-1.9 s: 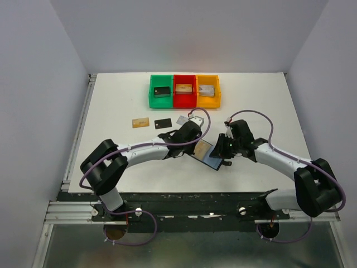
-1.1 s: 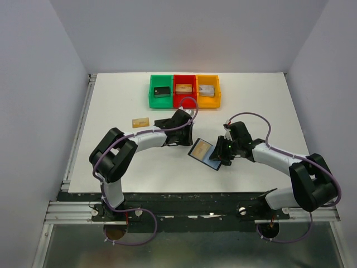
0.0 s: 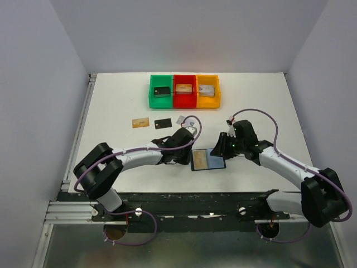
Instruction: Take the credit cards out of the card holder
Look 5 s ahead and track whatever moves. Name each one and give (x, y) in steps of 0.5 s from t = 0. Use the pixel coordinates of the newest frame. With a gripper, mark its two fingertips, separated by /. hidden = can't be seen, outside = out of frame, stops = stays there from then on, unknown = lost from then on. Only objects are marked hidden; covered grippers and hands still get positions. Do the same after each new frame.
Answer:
robot's left gripper: (188, 160)/(189, 161) (195, 153)/(195, 153) (194, 157)/(194, 157) stops
robot's right gripper: (211, 154)/(215, 154) (202, 156)/(206, 156) (202, 161)/(206, 161) (202, 160)/(206, 161) (203, 159)/(207, 160) (203, 159)/(207, 160) (201, 160)/(206, 161) (201, 162)/(205, 163) (200, 159)/(203, 161) stops

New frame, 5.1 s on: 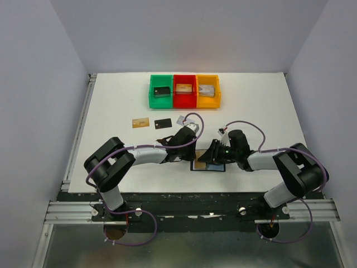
gold credit card: (200, 160) (201, 160) (202, 160) (201, 159) (202, 159) (203, 159) (205, 159) (207, 159) (208, 158) (210, 158) (214, 157)
robot's right gripper: (198, 160)/(201, 161) (200, 160)/(203, 161) (201, 160)/(204, 161) (199, 158)/(202, 160) (197, 159)/(200, 161) (198, 159)/(201, 160) (200, 159)/(203, 160) (202, 160)/(205, 160) (205, 160)/(206, 160) (208, 159)/(208, 159) (213, 160)/(213, 160)

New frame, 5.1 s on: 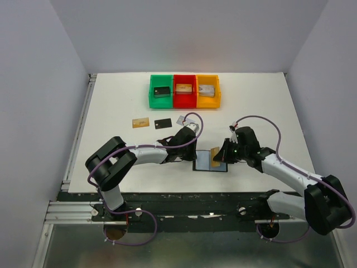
gold credit card: (215, 157) (211, 158) (207, 159) (202, 163) (201, 163) (192, 159) (153, 136) (145, 134) stops
robot's left gripper: (197, 157)/(197, 157) (195, 143)/(205, 146) (193, 141)/(195, 149) (195, 155)/(194, 161) (196, 161)/(196, 161) (188, 149)/(188, 149) (148, 134)/(148, 134) (137, 132)/(137, 132) (136, 131)/(137, 130) (131, 135)/(135, 130) (128, 129)/(135, 124)
robot's right gripper: (214, 159)/(214, 159) (216, 149)/(216, 149) (204, 165)/(204, 165) (201, 166)/(201, 166) (200, 168)/(200, 168) (201, 162)/(206, 156) (203, 159)/(210, 155) (202, 159)/(208, 156) (201, 159)/(208, 156) (202, 159)/(209, 156) (218, 152)/(230, 153)

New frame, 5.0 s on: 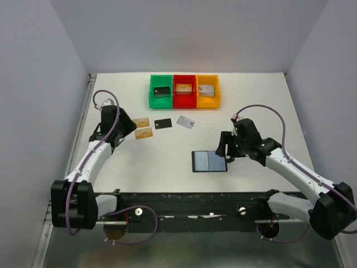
black card holder with blue sleeves: (210, 161) (210, 161) (210, 161) (209, 161) (207, 158) (205, 157) (206, 156) (205, 156) (205, 156) (207, 155) (209, 153)
robot's left gripper: (127, 129)/(134, 124) (173, 140)/(181, 139) (187, 146)/(193, 146) (192, 148)/(198, 148) (186, 142)/(201, 143) (195, 145)/(208, 147) (203, 150)/(213, 153) (205, 151)/(215, 155) (206, 153)/(216, 158) (207, 154)/(217, 159) (202, 151)/(212, 155)
robot's right gripper: (217, 152)/(229, 152) (229, 159)/(240, 161) (229, 161)/(236, 162) (231, 159)/(231, 159) (226, 154)/(226, 154) stops

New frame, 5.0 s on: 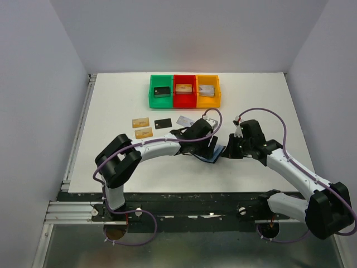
black card holder with blue sleeves: (209, 153) (208, 153) (207, 153) (199, 157) (201, 157) (200, 157) stops
robot's left gripper: (202, 151)/(212, 156) (200, 147)/(210, 152) (201, 152)/(201, 152) (188, 159)/(188, 159) (179, 155)/(190, 158) (200, 147)/(209, 151) (201, 150)/(214, 156) (199, 152)/(211, 157) (198, 152)/(210, 158) (198, 152)/(210, 157) (194, 151)/(206, 155)
robot's right gripper: (223, 155)/(223, 155) (224, 155)/(224, 155) (225, 155)/(225, 155) (221, 154)/(221, 154) (220, 152)/(220, 152) (220, 153)/(220, 153) (218, 152)/(218, 152) stops

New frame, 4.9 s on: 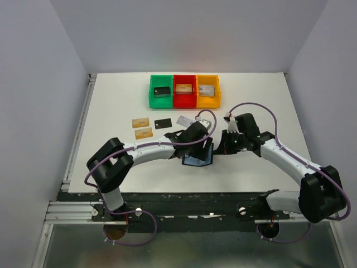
robot's left gripper: (195, 151)/(207, 156) (186, 150)/(199, 155) (173, 153)/(186, 155) (183, 148)/(190, 149) (192, 152)/(192, 152) (190, 153)/(190, 153) (189, 155)/(189, 155) (188, 154)/(188, 154) (193, 151)/(193, 151) stops
robot's right gripper: (217, 152)/(217, 152) (217, 152)/(217, 152) (217, 154)/(221, 153) (215, 143)/(220, 143) (202, 154)/(205, 155) (200, 155)/(202, 156) stops

